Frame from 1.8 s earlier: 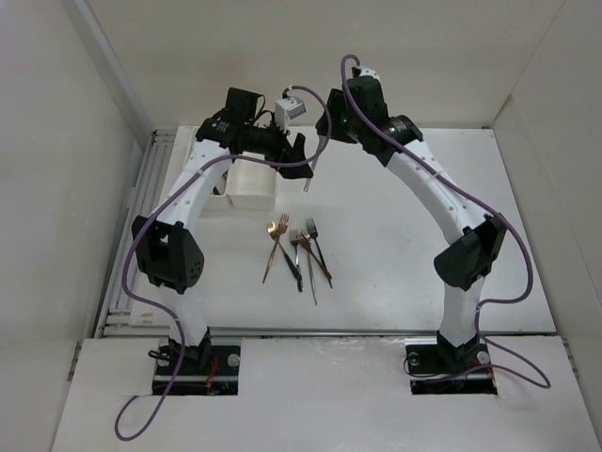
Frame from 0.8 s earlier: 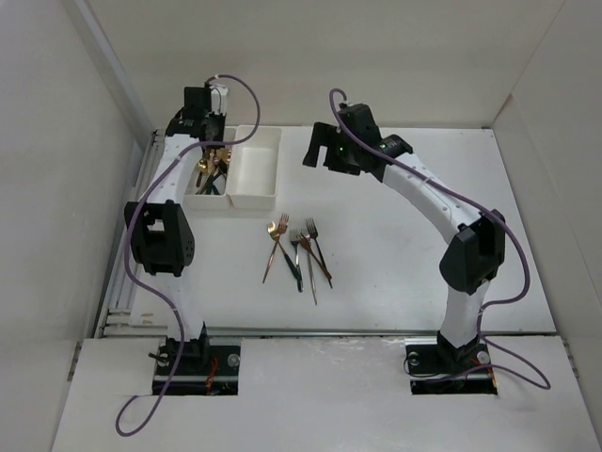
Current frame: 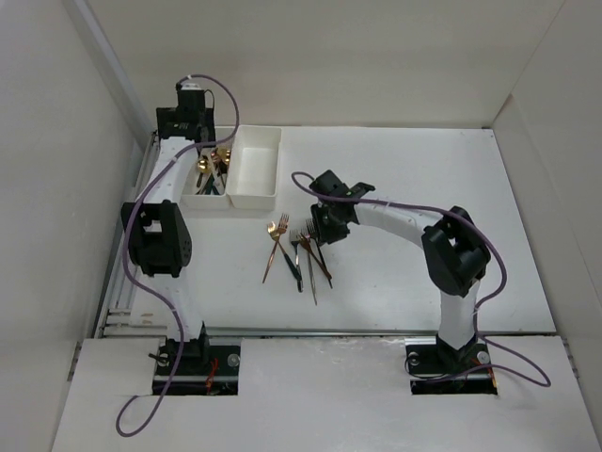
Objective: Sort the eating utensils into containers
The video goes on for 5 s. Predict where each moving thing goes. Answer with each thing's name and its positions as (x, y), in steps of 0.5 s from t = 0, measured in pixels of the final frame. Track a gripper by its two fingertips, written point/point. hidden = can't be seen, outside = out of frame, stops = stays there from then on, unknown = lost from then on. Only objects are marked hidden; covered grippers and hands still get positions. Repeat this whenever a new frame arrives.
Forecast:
black fork: (318, 248) (318, 248) (315, 200) (313, 152) (292, 155) (271, 163) (250, 170) stops
brown wooden fork: (314, 254) (314, 254) (314, 254) (314, 254) (314, 254) (314, 254) (314, 254) (314, 254) (300, 211) (285, 170) (263, 173)
robot's left gripper: (169, 143)/(200, 141) (180, 137)/(210, 131) (213, 141)/(247, 142) (292, 167)/(315, 177) (301, 176)/(303, 177) (250, 161)/(256, 162) (222, 153)/(249, 156) (182, 145)/(216, 146) (147, 170)/(182, 166) (147, 168)/(182, 164) (150, 173)/(185, 169)
robot's right gripper: (320, 243)/(328, 241) (317, 247)/(323, 245) (340, 223)/(340, 223) (315, 141)/(315, 141) (297, 144)/(303, 146) (299, 173)/(325, 180) (315, 251)/(324, 248) (320, 266)/(329, 263) (324, 256)/(324, 256) (280, 148)/(280, 148) (245, 167)/(268, 164)

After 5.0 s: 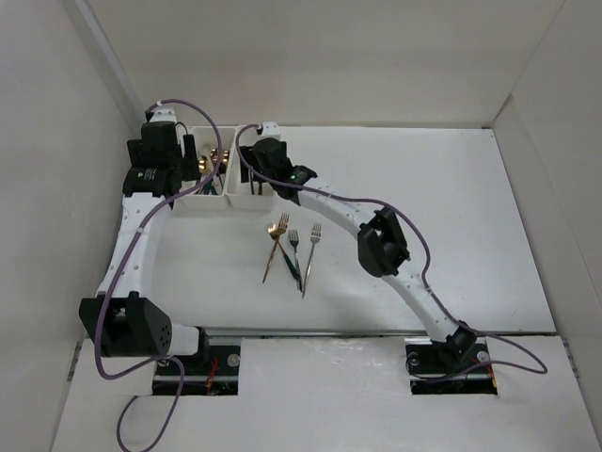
long silver fork: (311, 256) (311, 256) (312, 257) (304, 228) (269, 110) (267, 158) (266, 169) stops
short steel fork: (297, 259) (297, 259) (297, 259) (297, 259) (297, 259) (297, 259) (297, 259) (297, 259) (292, 246) (280, 190) (266, 137)
robot's right gripper: (244, 169)/(269, 165) (280, 183)/(300, 182) (310, 251)/(324, 250) (319, 241)/(319, 241) (272, 99)/(272, 99) (246, 153)/(271, 150) (259, 157)/(278, 152) (291, 255)/(304, 252) (294, 250)/(294, 250) (269, 157)/(269, 157) (266, 151)/(266, 151)

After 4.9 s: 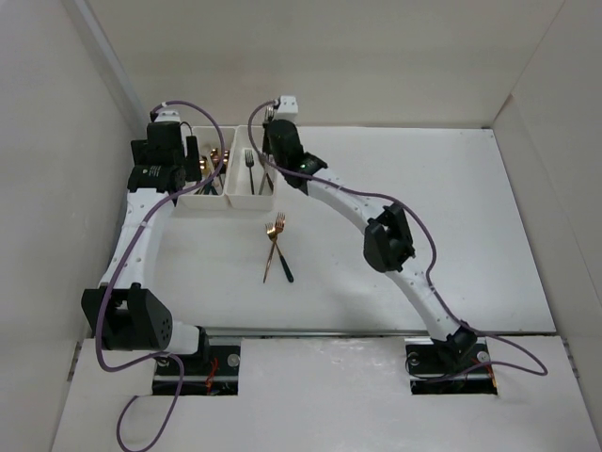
short steel fork: (266, 137) hidden hidden hidden hidden (258, 174) stops
copper fork: (274, 245) (274, 245) (274, 245) (278, 245) (282, 245) (292, 247) (303, 226) (261, 113) hidden (269, 168) (269, 168)
gold fork with green handle: (279, 252) (279, 252) (279, 252) (284, 252) (288, 252) (300, 253) (307, 253) stops
robot's right gripper: (267, 131)/(267, 131) (241, 148)/(270, 143) (254, 204)/(263, 202) (264, 255)/(274, 252) (265, 254)/(269, 253) (296, 257)/(297, 257) (305, 231)/(306, 231) (260, 132)/(261, 132) (250, 166)/(268, 162) (268, 172)/(298, 160) (319, 274)/(341, 261)

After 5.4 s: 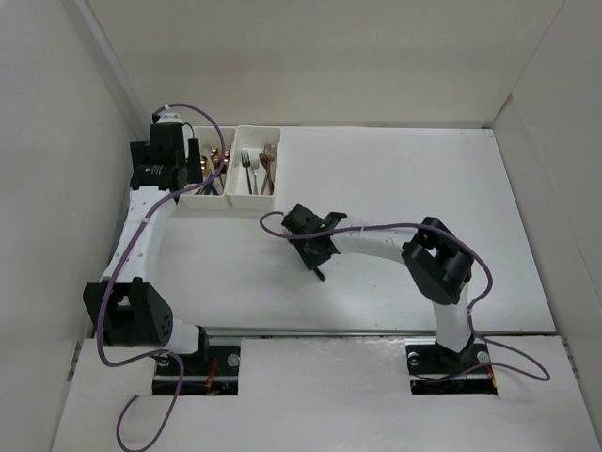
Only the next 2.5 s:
gold fork with green handle: (305, 255) (300, 195) (271, 128) (267, 172) stops
robot's left gripper: (147, 176)/(186, 173) (144, 177)/(183, 174) (144, 177)/(183, 174) (140, 177)/(180, 174) (88, 204)/(129, 190) (88, 223)/(126, 207)
robot's right gripper: (311, 265)/(316, 262) (330, 217)/(331, 217) (265, 144)/(266, 144) (245, 158)/(273, 156) (454, 126)/(482, 147) (454, 171)/(483, 190)

